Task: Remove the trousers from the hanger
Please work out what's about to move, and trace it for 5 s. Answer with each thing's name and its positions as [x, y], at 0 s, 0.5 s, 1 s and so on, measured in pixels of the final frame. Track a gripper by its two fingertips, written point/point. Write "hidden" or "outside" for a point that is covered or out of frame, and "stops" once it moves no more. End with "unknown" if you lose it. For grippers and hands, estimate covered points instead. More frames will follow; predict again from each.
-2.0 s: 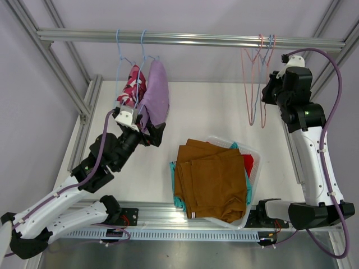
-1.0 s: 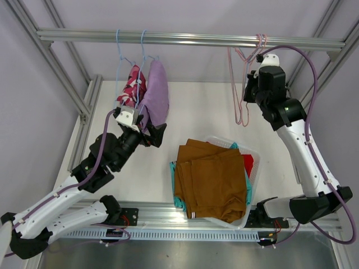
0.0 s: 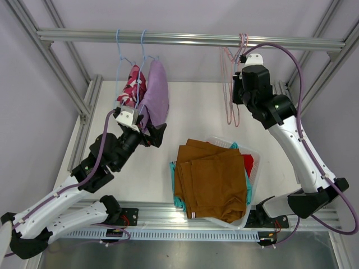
purple trousers: [155, 96] [155, 96] [154, 99] [154, 99] [154, 99] [154, 99] [152, 97] [150, 95] [149, 94] [152, 101] [161, 107]
light blue wire hanger: [146, 80] [146, 80] [146, 81] [146, 81] [146, 81] [146, 81] [144, 81] [144, 80] [145, 78] [150, 79] [162, 83]
pink wire hanger: [230, 78] [233, 79] [233, 79] [232, 79] [237, 79] [231, 79] [231, 79] [231, 79] [231, 79] stops
robot's left gripper: [144, 115]/[166, 123] [144, 115]/[165, 123] [110, 110]/[134, 113] [98, 111]/[123, 109] [100, 111]/[125, 110] [104, 111]/[129, 111] [109, 111]/[133, 113] [110, 111]/[134, 113] [111, 111]/[135, 114] [111, 111]/[136, 114] [119, 112]/[142, 116]
robot's right gripper: [235, 91]/[238, 91] [247, 96]/[254, 96] [239, 75]/[250, 74] [172, 86]/[183, 83] [142, 96]/[151, 92] [127, 97]/[136, 93] [127, 88]/[132, 86] [136, 89]/[136, 89] [138, 87]/[138, 87] [146, 82]/[146, 82] [160, 84]/[160, 84]

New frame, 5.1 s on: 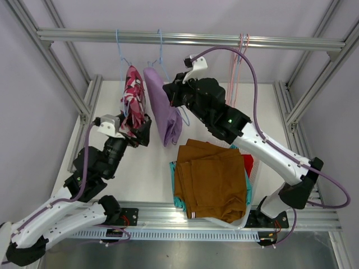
purple trousers: [165, 108] [171, 111] [173, 113] [172, 114] [172, 114] [171, 116] [171, 118] [173, 119] [176, 121] stops
light blue wire hanger: [166, 84] [174, 89] [177, 92] [178, 95] [178, 97] [179, 99] [180, 101] [181, 102] [182, 104] [183, 104] [188, 104]
robot's left gripper: [128, 113]/[151, 119] [149, 119]/[170, 131] [163, 123]/[182, 137] [166, 123]/[186, 135] [162, 119]/[182, 131] [159, 118]/[180, 129] [156, 116]/[177, 126] [152, 115]/[174, 125] [162, 117]/[182, 127] [173, 118]/[175, 118] [175, 116]/[181, 118]
robot's right gripper: [164, 86]/[164, 86] [174, 91]/[174, 91] [175, 94]/[175, 94] [174, 98]/[174, 98] [176, 100]/[176, 100] [175, 101]/[175, 101] [178, 103]/[178, 103] [182, 103]/[182, 103] [179, 105]/[179, 105] [179, 106]/[179, 106] [183, 107]/[183, 107]

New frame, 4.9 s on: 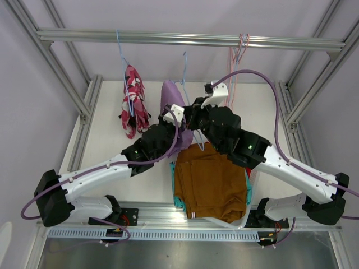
purple trousers: [176, 119] [178, 119] [179, 118] [182, 117] [179, 114] [170, 118] [153, 112] [155, 120] [158, 128] [159, 135] [159, 142]
light blue wire hanger: [188, 104] [189, 104] [189, 105] [191, 106] [193, 108] [187, 108] [175, 107] [172, 110] [170, 114] [184, 108] [199, 103]
robot's left gripper: [175, 115]/[180, 118] [176, 119]/[187, 124] [179, 125]/[190, 131] [182, 124]/[187, 126] [182, 120]/[183, 120] [176, 121]/[177, 121] [163, 117]/[163, 117] [153, 121]/[153, 121] [152, 121]/[152, 121] [136, 120]/[136, 120] [141, 126]/[141, 126]
robot's right gripper: [183, 107]/[183, 107] [183, 107]/[183, 107] [184, 106]/[184, 106] [186, 109]/[186, 109] [190, 110]/[190, 110] [190, 112]/[190, 112] [188, 117]/[188, 117] [181, 126]/[181, 126] [185, 129]/[185, 129] [196, 127]/[196, 127] [202, 119]/[202, 119]

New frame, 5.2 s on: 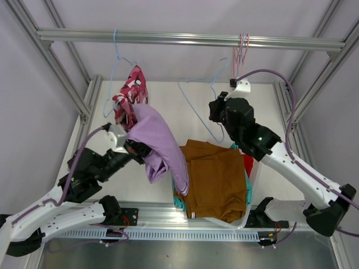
purple trousers: [159, 146] [186, 156] [200, 171] [206, 176] [209, 178] [209, 179] [209, 180] stops
light blue wire hanger: [206, 100] [222, 97] [228, 97] [237, 99] [241, 101] [239, 102] [237, 104] [236, 104] [235, 102] [234, 100] [231, 88]
robot's left gripper: [162, 132]/[162, 132] [195, 158]/[195, 158] [216, 183]/[216, 183] [221, 184]/[227, 208] [221, 190]/[223, 219] [223, 171]/[232, 196] [220, 187]/[228, 208] [218, 185]/[226, 208] [173, 122]/[195, 143] [150, 113]/[174, 125] [143, 109]/[167, 118]
robot's right gripper: [211, 103]/[211, 103] [225, 101]/[225, 101] [231, 102]/[231, 102] [243, 104]/[243, 104] [245, 105]/[245, 105] [245, 105]/[245, 105] [243, 111]/[243, 111] [242, 111]/[242, 111] [241, 112]/[241, 112] [237, 106]/[237, 106] [233, 94]/[233, 94]

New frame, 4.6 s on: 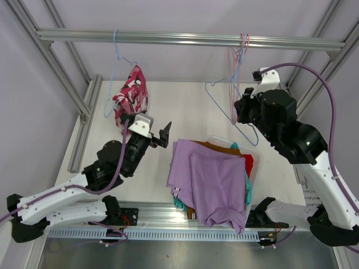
light blue wire hanger: [233, 99] [231, 86] [234, 79] [237, 77] [234, 78] stops
robot's left gripper: [146, 111]/[170, 121] [144, 109]/[167, 118] [144, 109]/[168, 118] [145, 109]/[168, 119] [145, 109]/[169, 119] [145, 109]/[169, 119] [96, 108]/[121, 105] [68, 114]/[91, 104] [88, 104]/[112, 97] [98, 100]/[108, 97] [108, 97]/[111, 97]
robot's right gripper: [236, 103]/[236, 103] [232, 92]/[232, 92] [238, 81]/[238, 81] [236, 87]/[236, 87] [234, 88]/[236, 88] [231, 88]/[247, 87] [203, 84]/[222, 79] [147, 87]/[161, 82] [149, 116]/[161, 109] [174, 148]/[185, 137] [181, 152]/[192, 142]

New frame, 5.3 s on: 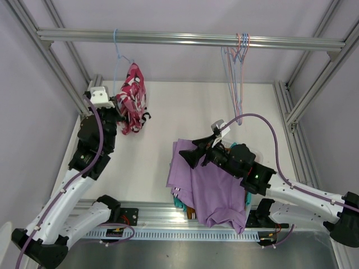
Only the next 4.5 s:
pink camouflage trousers: [132, 100] [142, 94] [154, 97] [167, 99] [178, 100] [169, 99] [169, 100] [169, 100] [169, 103] [171, 110]
light blue wire hanger: [122, 76] [130, 72] [145, 74] [158, 76] [168, 76] [164, 78] [163, 78] [163, 78] [166, 78] [172, 78]
robot's left gripper: [115, 97]/[115, 97] [127, 97]/[127, 97] [133, 98]/[133, 98] [151, 100]/[151, 100] [154, 100]/[165, 103] [137, 84]/[159, 93] [152, 72]/[171, 79] [160, 86]/[175, 90] [183, 87]/[189, 89] [185, 86]/[190, 87]

